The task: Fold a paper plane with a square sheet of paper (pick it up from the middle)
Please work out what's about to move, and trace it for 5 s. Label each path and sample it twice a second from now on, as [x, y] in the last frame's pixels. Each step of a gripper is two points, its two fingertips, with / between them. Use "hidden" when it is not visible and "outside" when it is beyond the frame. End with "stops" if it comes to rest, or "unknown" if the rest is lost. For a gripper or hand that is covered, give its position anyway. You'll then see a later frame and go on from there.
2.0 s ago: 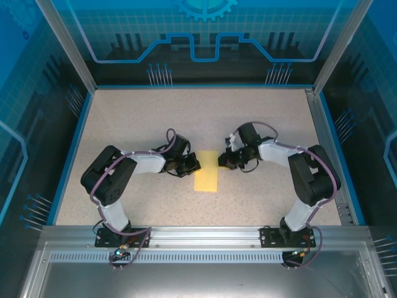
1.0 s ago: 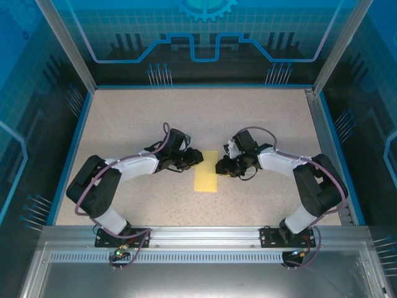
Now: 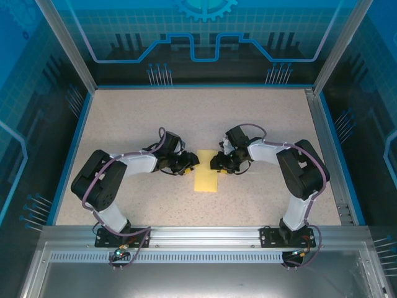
robot's left gripper: [193, 169]/[198, 164] [196, 169]/[202, 165] [193, 171]/[200, 166] [197, 170]/[203, 167] [198, 170]/[204, 165] [200, 164]/[205, 160] stops
robot's right gripper: [211, 169]/[218, 171] [212, 170]/[218, 171] [212, 170]/[218, 171] [212, 170]/[218, 171] [212, 170]/[218, 171] [212, 169]/[218, 171] [210, 170]/[219, 170] [198, 192]/[210, 184] [194, 193]/[205, 183] [198, 187]/[204, 182] [202, 184]/[203, 183]

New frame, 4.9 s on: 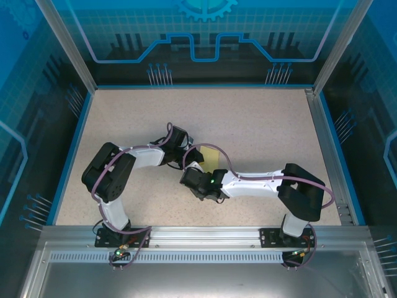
robot's left gripper: [202, 163]/[204, 162] [203, 162]/[204, 161] [203, 162]/[204, 161] [203, 162]/[204, 162] [196, 159]/[201, 155] [189, 160]/[195, 156] [190, 163]/[195, 160] [193, 165]/[198, 162] [195, 166]/[200, 164] [196, 169]/[201, 166] [197, 170]/[201, 168]
robot's right gripper: [202, 185]/[204, 183] [197, 187]/[202, 182] [194, 189]/[204, 181] [201, 183]/[202, 182] [206, 180]/[206, 180] [209, 176]/[209, 176] [213, 176]/[214, 176] stops

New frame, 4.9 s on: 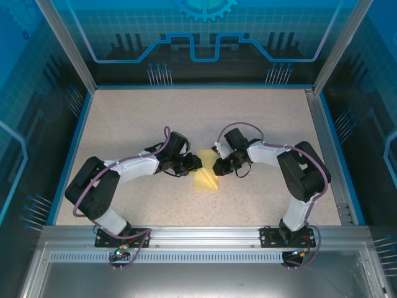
robot's left gripper: [196, 170]/[201, 167] [197, 170]/[201, 168] [197, 170]/[201, 168] [201, 169]/[204, 167] [206, 169]/[209, 168] [206, 173]/[209, 171] stops
robot's right gripper: [214, 173]/[215, 173] [215, 174]/[215, 173] [214, 174]/[215, 174] [214, 175]/[215, 175] [214, 175]/[215, 175] [214, 175]/[215, 175] [214, 175]/[215, 175] [214, 171]/[216, 170] [210, 185]/[210, 185] [211, 186]/[212, 186] [213, 187]/[214, 187]

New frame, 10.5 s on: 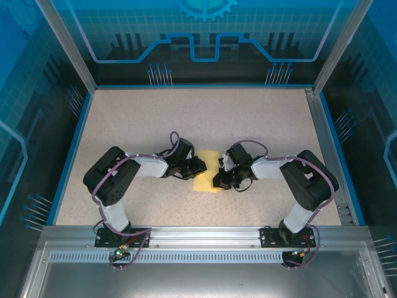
robot's left gripper: [202, 171]/[205, 170] [199, 168]/[202, 167] [193, 165]/[196, 163] [199, 164]/[202, 163] [200, 173]/[203, 172] stops
robot's right gripper: [213, 187]/[213, 187] [213, 187]/[213, 187] [213, 187]/[213, 187] [213, 187]/[213, 187] [214, 187]/[214, 188] [204, 181]/[205, 181] [205, 182]/[205, 183] [210, 187]/[211, 188] [215, 193]/[216, 193] [215, 177]/[220, 179] [214, 177]/[220, 179]

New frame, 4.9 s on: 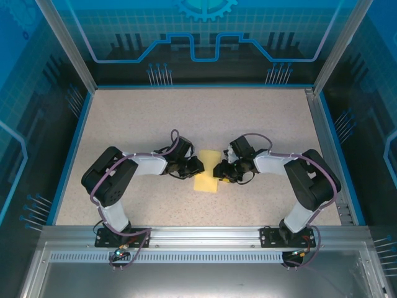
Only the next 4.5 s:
yellow folded paper: [207, 171] [207, 171] [207, 171] [209, 167] [226, 151] [227, 168] [216, 169] [210, 171] [210, 175] [209, 178]
robot's left gripper: [201, 172]/[203, 171] [200, 172]/[203, 171] [200, 172]/[203, 171] [200, 164]/[203, 163] [178, 153]/[183, 151] [162, 158]/[168, 156] [163, 162]/[171, 159] [194, 161]/[201, 158] [199, 161]/[205, 158] [201, 162]/[207, 159]
robot's right gripper: [214, 177]/[220, 179] [214, 177]/[218, 179] [211, 174]/[214, 175] [213, 174]/[213, 174] [231, 154]/[231, 154] [223, 170]/[223, 170] [200, 171]/[209, 170] [214, 160]/[218, 161] [216, 171]/[219, 172] [214, 178]/[218, 179]

